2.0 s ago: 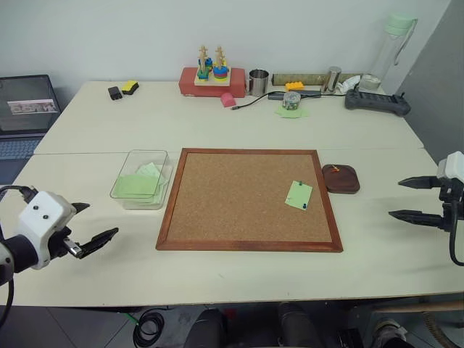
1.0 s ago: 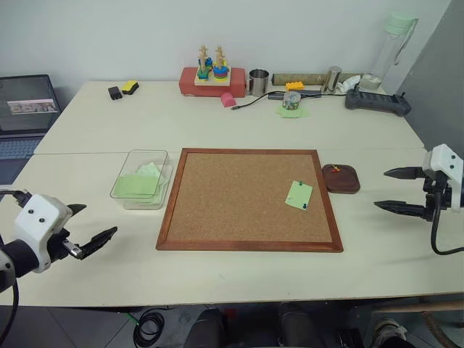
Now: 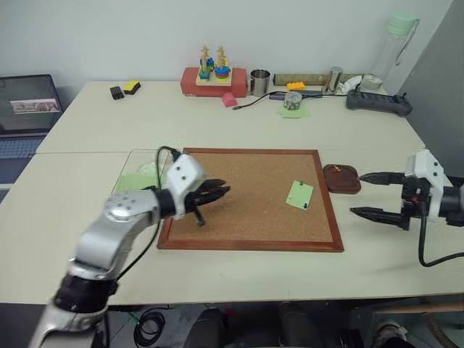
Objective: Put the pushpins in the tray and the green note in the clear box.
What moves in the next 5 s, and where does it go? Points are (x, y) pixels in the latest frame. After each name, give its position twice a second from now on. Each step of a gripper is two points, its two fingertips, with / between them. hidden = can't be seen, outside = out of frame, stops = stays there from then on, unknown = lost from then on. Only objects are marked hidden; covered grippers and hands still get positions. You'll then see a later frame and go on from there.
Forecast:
dark green pushpin: (302, 183) (300, 183) (300, 183) (300, 183) (299, 178) (305, 168) (344, 171) (341, 178) (343, 178) hidden hidden
left gripper: (225, 181)/(231, 188) (252, 193)/(255, 195) (257, 196)/(259, 198) (255, 197)/(257, 199) stops
right gripper: (358, 178)/(349, 210) (322, 168)/(309, 191) (307, 170)/(297, 185) (300, 179)/(297, 185) (299, 176)/(297, 178) (304, 166)/(303, 168) (343, 169)/(341, 171) (348, 169)/(338, 178) (323, 191)/(315, 210) (303, 199)/(299, 212) (302, 206)/(300, 208)

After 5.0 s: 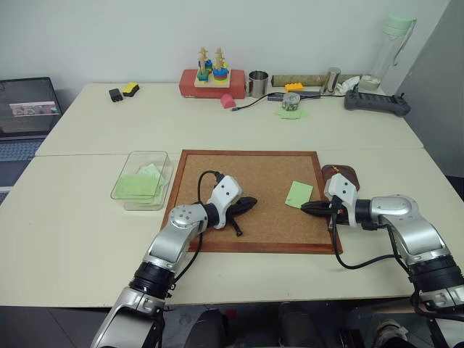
blue pushpin: (304, 207) (305, 207) (305, 207) (305, 206) (306, 202) (320, 178) (340, 178) (346, 179) hidden (346, 179) (346, 179)
right gripper: (302, 206)/(300, 208) (303, 205)/(302, 209) (305, 202)/(302, 211) (305, 201)/(302, 209) (305, 200)/(304, 203) (319, 175)/(318, 179) (340, 174)/(337, 177) (352, 162)/(336, 172) (301, 183)/(293, 202) (291, 187)/(283, 204) (288, 194)/(284, 202)

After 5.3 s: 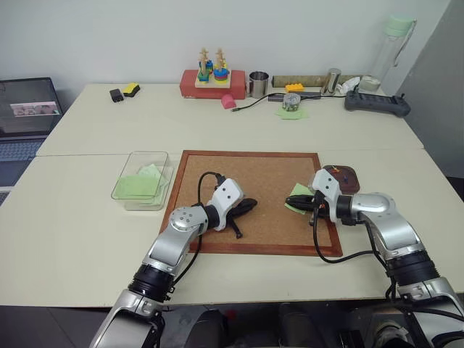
green paper note: (300, 199) (291, 185) (284, 180) (277, 183) (275, 187) (271, 184) (265, 178) (259, 173) (261, 175) (259, 174) (205, 153)
left gripper: (255, 200)/(257, 202) (245, 184)/(251, 188) (249, 178)/(260, 183) (261, 178)/(273, 184) (270, 185)/(276, 188) (270, 184)/(274, 185) (265, 177)/(268, 178) (260, 170)/(262, 170) (261, 172)/(264, 173) (260, 171)/(263, 172) (206, 150)/(209, 150)
right gripper: (286, 199)/(285, 201) (277, 191)/(276, 193) (271, 192)/(270, 196) (265, 199)/(265, 203) (263, 202)/(263, 206) (282, 197)/(281, 201) (314, 186)/(312, 189) (346, 175)/(343, 178) (346, 178)/(340, 184) (349, 159)/(335, 180) (309, 145)/(301, 180)

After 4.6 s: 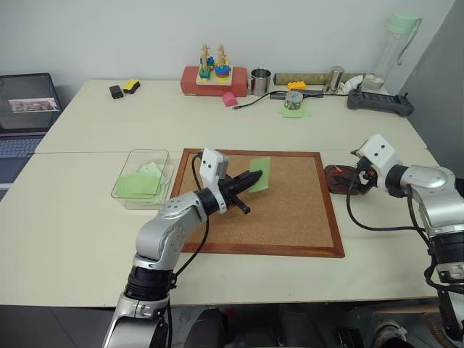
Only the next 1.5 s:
green paper note: (259, 174) (192, 147) (161, 169) (149, 180)
left gripper: (260, 171)/(262, 172) (192, 145)/(196, 144) (144, 148)/(155, 148) (124, 150)/(139, 151)
right gripper: (350, 153)/(334, 178) (299, 143)/(292, 181) (291, 148)/(287, 185) (287, 151)/(283, 189)

